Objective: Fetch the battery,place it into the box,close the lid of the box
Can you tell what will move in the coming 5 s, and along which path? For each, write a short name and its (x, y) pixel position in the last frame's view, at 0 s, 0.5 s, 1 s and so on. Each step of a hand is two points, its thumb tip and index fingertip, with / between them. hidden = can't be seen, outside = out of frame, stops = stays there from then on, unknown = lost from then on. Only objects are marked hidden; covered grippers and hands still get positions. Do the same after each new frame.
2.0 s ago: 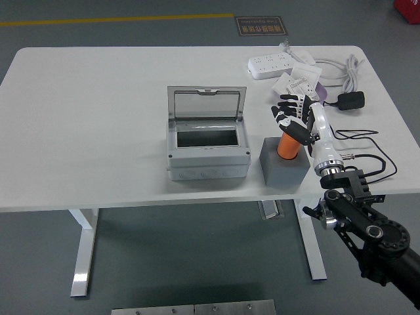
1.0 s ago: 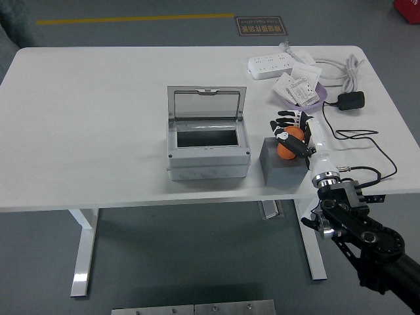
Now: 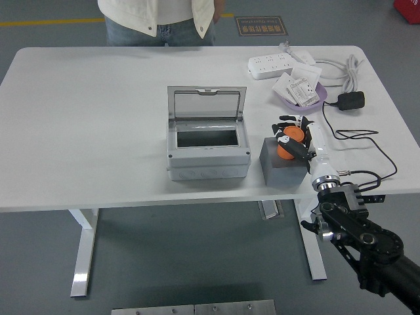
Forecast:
orange cylindrical battery: (290, 142) (292, 143) (293, 143) (291, 138) (279, 131) (257, 126) (233, 121) (216, 119) (207, 121) (207, 124) (216, 133)
white and black robot hand: (276, 136)/(273, 127) (280, 134)/(280, 127) (280, 132)/(280, 125) (275, 126)/(276, 118) (261, 123)/(259, 116) (234, 125)/(232, 118) (213, 125)/(211, 118) (197, 125)/(196, 118) (187, 125)/(186, 119) (182, 124)/(180, 116) (182, 125)/(180, 113)
human hand on the left: outside outside outside (181, 41)/(175, 55) (182, 88)/(177, 108) (185, 96)/(180, 116) (185, 98)/(184, 115) stops
human hand on the right: (214, 16)/(215, 23) (235, 30)/(237, 38) (241, 35)/(243, 43) (248, 28)/(251, 35) (242, 45)/(247, 57) (213, 85)/(218, 107) stops

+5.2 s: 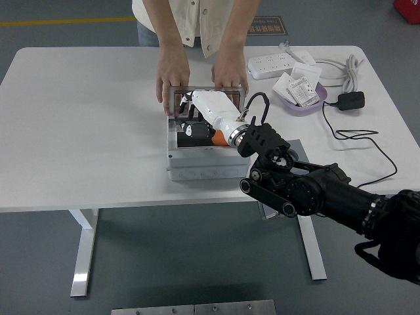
orange cylindrical battery: (220, 136) (205, 138) (206, 137) (206, 142) (201, 146) hidden hidden hidden hidden hidden hidden
transparent hinged box lid: (206, 103) (206, 103) (206, 103) (206, 103) (206, 103) (206, 103) (206, 104) (206, 107) (206, 115) (206, 120) (206, 130)
white and black robot hand: (182, 125)/(180, 112) (183, 115)/(184, 100) (188, 90)/(195, 83) (193, 75)/(200, 69) (187, 74)/(198, 60) (194, 81)/(204, 67) (198, 93)/(209, 78) (191, 109)/(201, 93) (182, 124)/(191, 104) (179, 136)/(187, 114) (184, 138)/(190, 116)
human hand on the right: (213, 84)/(218, 105) (214, 84)/(219, 105) (249, 85)/(253, 104) (203, 136)/(193, 134) (224, 111)/(218, 121) (211, 81)/(215, 104) (203, 87)/(207, 113) (201, 89)/(204, 111) (204, 86)/(204, 109) (205, 84)/(204, 106) (205, 83)/(203, 105)

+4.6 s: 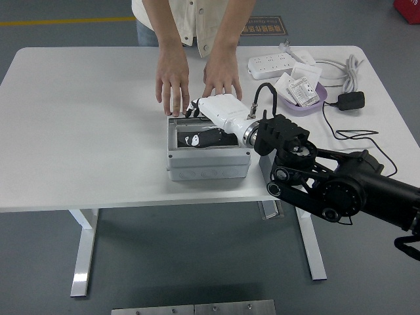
transparent hinged box lid: (206, 121) (206, 133) (205, 140) stops
white and black robot hand: (179, 138)/(186, 116) (185, 138)/(191, 117) (196, 127)/(204, 107) (229, 100)/(237, 83) (276, 91)/(280, 81) (301, 110)/(290, 94) (309, 109)/(296, 92) (315, 102)/(304, 84) (320, 98)/(311, 78) (319, 100)/(311, 81) (315, 102)/(307, 83)
human hand on the left: (186, 98)/(185, 114) (186, 98)/(185, 114) (151, 66)/(149, 79) (78, 29)/(74, 38) outside outside outside outside outside outside outside
human hand on the right: (205, 83)/(203, 105) (205, 83)/(203, 105) (203, 86)/(207, 102) (199, 90)/(214, 97) outside outside outside outside outside outside outside

